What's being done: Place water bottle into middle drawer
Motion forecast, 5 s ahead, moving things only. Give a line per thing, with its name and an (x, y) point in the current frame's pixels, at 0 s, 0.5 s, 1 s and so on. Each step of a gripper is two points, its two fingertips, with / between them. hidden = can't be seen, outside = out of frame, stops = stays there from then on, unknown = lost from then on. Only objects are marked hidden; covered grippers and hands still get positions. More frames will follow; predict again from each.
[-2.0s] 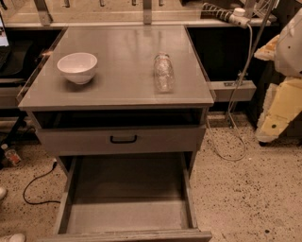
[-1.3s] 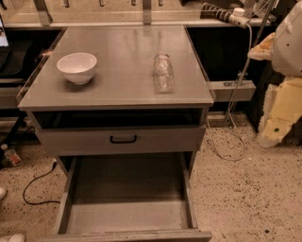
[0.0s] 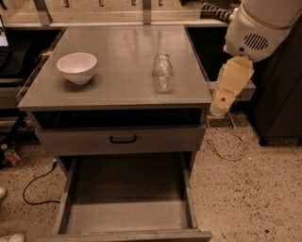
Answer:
robot gripper with yellow fingers: (216, 113)/(225, 49) (194, 100)/(212, 41) (184, 95)/(206, 38) (170, 91)/(196, 36) (160, 86)/(187, 34) (150, 81)/(181, 36) (141, 75)/(180, 39) (140, 73)/(182, 41) (140, 69)/(183, 43) (140, 70)/(182, 46) (141, 72)/(182, 50)

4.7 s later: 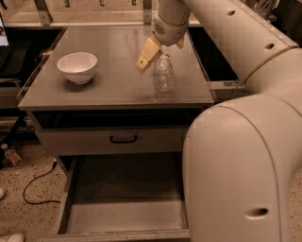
clear plastic water bottle: (164, 73) (164, 73) (164, 73) (164, 72) (167, 70) (167, 70) (167, 69) (169, 69) (175, 68) (178, 71) (182, 74)
robot gripper with yellow fingers: (140, 70)/(181, 47) (141, 73)/(182, 51) (144, 77)/(184, 55) (148, 79)/(183, 60) (155, 79)/(177, 66) (157, 78)/(175, 67) (159, 78)/(174, 68) (161, 77)/(176, 67) (167, 77)/(182, 66) (170, 79)/(186, 69) (174, 82)/(190, 71)

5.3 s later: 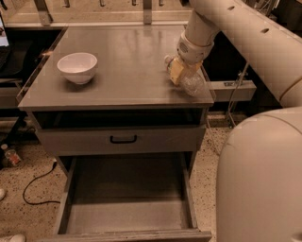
clear plastic water bottle: (185, 76) (191, 81) (198, 86) (206, 95) (212, 108) (212, 124) (201, 143) (189, 161) (182, 173) (167, 187) (149, 199)
robot gripper with yellow fingers: (176, 84)/(193, 73) (181, 89)/(200, 78) (186, 93)/(206, 82) (193, 103)/(215, 91) (199, 118)/(221, 105) (198, 133)/(220, 121) (188, 152)/(209, 141) (176, 170)/(196, 159) (170, 181)/(189, 171) (156, 195)/(174, 185) (137, 206)/(155, 196)

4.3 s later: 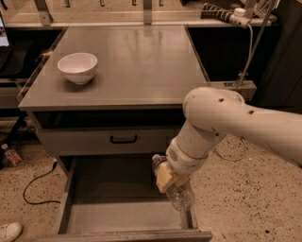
clear plastic water bottle: (174, 183) (155, 195) (149, 200) (142, 203) (137, 205) (133, 208) (131, 206) (130, 203) (132, 202) (134, 203) (134, 205)
robot gripper with yellow fingers: (162, 192)/(181, 181) (144, 202)/(162, 192) (137, 207)/(155, 197) (131, 209)/(149, 201) (127, 210)/(144, 203) (123, 211)/(140, 206) (121, 208)/(138, 204) (122, 204)/(138, 201) (123, 203)/(140, 201) (125, 204)/(142, 202) (126, 207)/(142, 205)

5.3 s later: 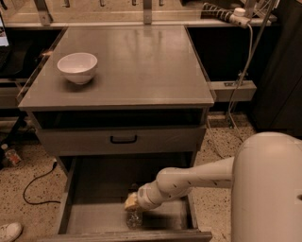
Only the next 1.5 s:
clear plastic water bottle: (134, 207) (134, 207) (130, 208) (127, 209)
robot gripper with yellow fingers: (126, 209)/(142, 207) (125, 208)/(143, 208) (117, 204)/(148, 210) (112, 200)/(152, 212)

